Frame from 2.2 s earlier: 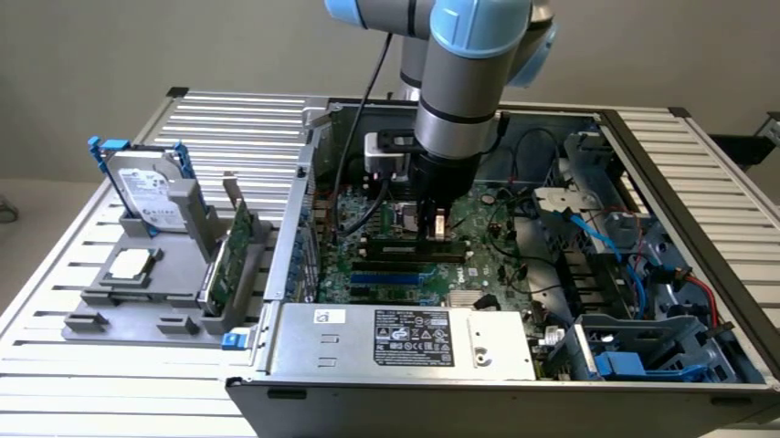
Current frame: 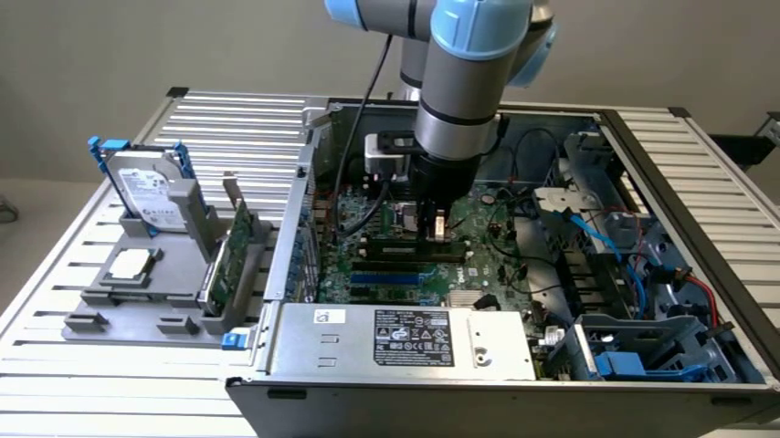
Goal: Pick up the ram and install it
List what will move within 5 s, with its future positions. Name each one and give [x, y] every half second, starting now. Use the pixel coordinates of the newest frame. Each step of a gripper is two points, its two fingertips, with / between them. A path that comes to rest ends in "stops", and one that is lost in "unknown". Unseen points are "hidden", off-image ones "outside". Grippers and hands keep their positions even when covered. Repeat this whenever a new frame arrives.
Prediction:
gripper: [421, 248]/[422, 250] [420, 248]/[421, 250] [419, 243]/[420, 254] [419, 234]/[422, 251] [421, 225]/[423, 243] [421, 224]/[424, 241] [421, 228]/[423, 237] stops

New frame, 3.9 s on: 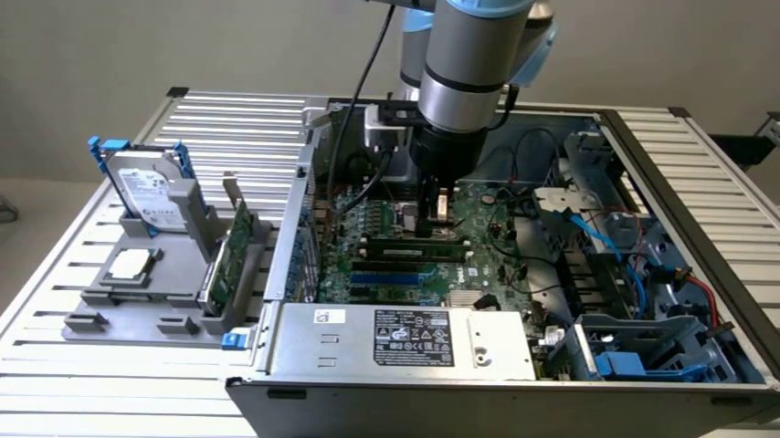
gripper: [422, 232]/[422, 233] [422, 232]/[422, 233] [420, 232]/[420, 233] [409, 233]/[409, 233] [397, 234]/[397, 234] stops

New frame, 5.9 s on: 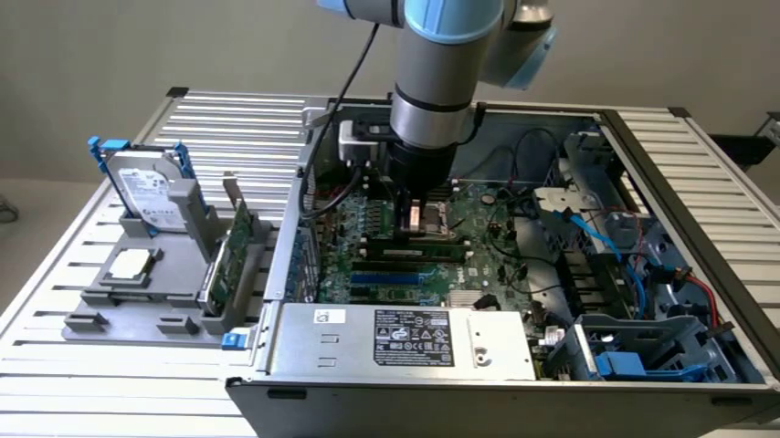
gripper: [399, 240]/[399, 241] [399, 241]/[400, 242] [400, 242]/[400, 242] [409, 234]/[409, 235] [424, 233]/[424, 233] [433, 234]/[433, 234] [432, 239]/[432, 239] [431, 242]/[431, 242] [431, 243]/[431, 243] [431, 237]/[432, 238] [426, 234]/[427, 234]

